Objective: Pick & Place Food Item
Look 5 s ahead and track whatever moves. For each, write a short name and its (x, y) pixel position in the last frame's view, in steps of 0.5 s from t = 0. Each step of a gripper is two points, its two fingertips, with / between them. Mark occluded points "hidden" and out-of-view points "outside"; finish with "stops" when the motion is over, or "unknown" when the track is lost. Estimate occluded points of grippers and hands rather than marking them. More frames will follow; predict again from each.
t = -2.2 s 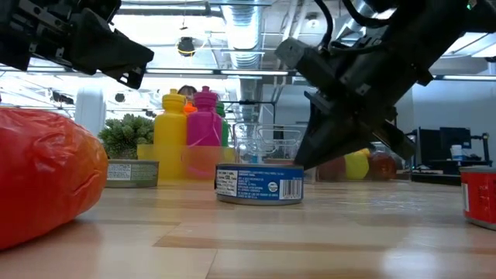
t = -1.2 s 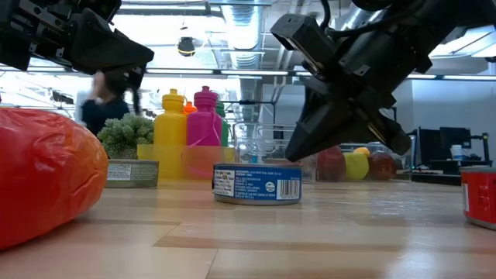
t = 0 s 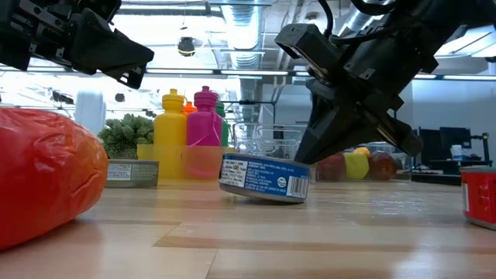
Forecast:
blue tuna can: (264, 178) (302, 157) stops
robot's right gripper: (299, 161)/(299, 161) (312, 173)/(312, 173) (311, 171)/(311, 171) (311, 170)/(311, 170) (312, 170)/(312, 170) (312, 132)/(312, 132) (315, 81)/(315, 81) (333, 92)/(333, 92) (322, 85)/(322, 85) (316, 82)/(317, 82) (310, 84)/(330, 91)

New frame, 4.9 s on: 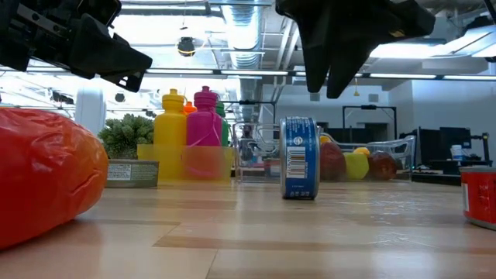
blue tuna can: (299, 158) (299, 158) (299, 158) (299, 158) (299, 158) (302, 157) (312, 153) (320, 120) (301, 110) (281, 100) (280, 118)
robot's right gripper: (311, 86)/(325, 90) (326, 71)/(371, 90) (312, 76)/(364, 92) (282, 93)/(331, 105) (269, 105)/(315, 116) (272, 143)/(310, 148) (283, 144)/(305, 146) (301, 103)/(319, 102) (268, 71)/(280, 67) (269, 88)/(278, 83) (271, 112)/(280, 107)

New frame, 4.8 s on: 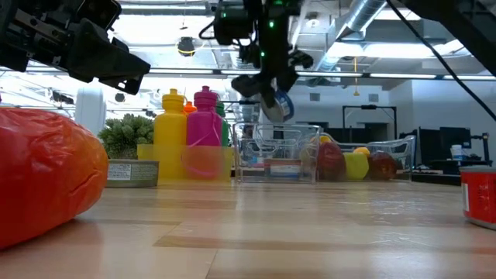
blue tuna can: (277, 105) (284, 136) (281, 145) (282, 147) (282, 150) stops
robot's right gripper: (269, 99)/(278, 94) (277, 128)/(286, 122) (267, 133)/(278, 128) (256, 130)/(274, 122) (244, 81)/(259, 75) (262, 41)/(267, 40) (275, 9)/(276, 9) (361, 23)/(361, 23) outside outside outside

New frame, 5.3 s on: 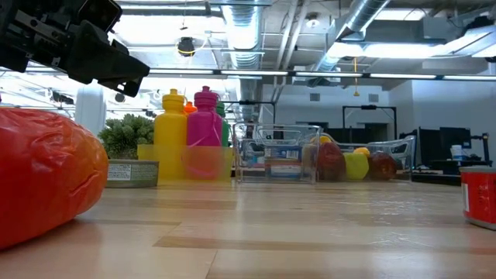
red tuna can: (494, 200) (494, 200) (490, 196) (478, 195) (468, 194) (463, 193) (455, 192) (386, 189) (326, 187) (307, 186) (307, 186)
robot's right gripper: outside outside outside outside outside outside outside (444, 184)/(444, 184) (356, 177)/(356, 177) (333, 144)/(333, 144) (334, 151)/(334, 151)

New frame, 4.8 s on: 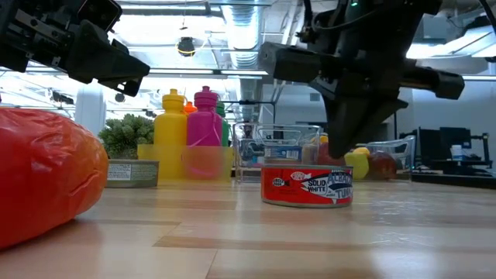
red tuna can: (307, 186) (307, 186) (314, 186) (321, 186) (329, 186) (339, 187) stops
robot's right gripper: (331, 148)/(331, 148) (335, 154)/(335, 154) (343, 157)/(343, 157) (354, 161)/(354, 161) (354, 156)/(354, 156) (365, 159)/(365, 159) (346, 137)/(346, 137) (385, 126)/(385, 126) (379, 133)/(379, 133) (350, 83)/(350, 83) (345, 89)/(345, 89)

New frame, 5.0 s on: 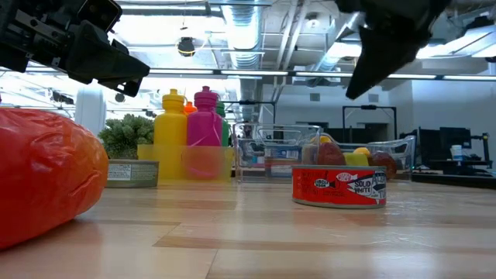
red tuna can: (339, 187) (339, 187) (335, 187) (330, 187) (336, 183) (387, 163) (361, 154) (302, 151) (275, 150) (298, 151) (319, 151)
robot's right gripper: (345, 89)/(345, 89) (343, 103)/(343, 103) (363, 162)/(363, 162) (355, 135)/(355, 135) (353, 144)/(353, 144) (373, 161)/(373, 161) (391, 186)/(391, 186) (397, 162)/(397, 162) (385, 86)/(385, 86) (353, 65)/(348, 71) (362, 34)/(334, 77)

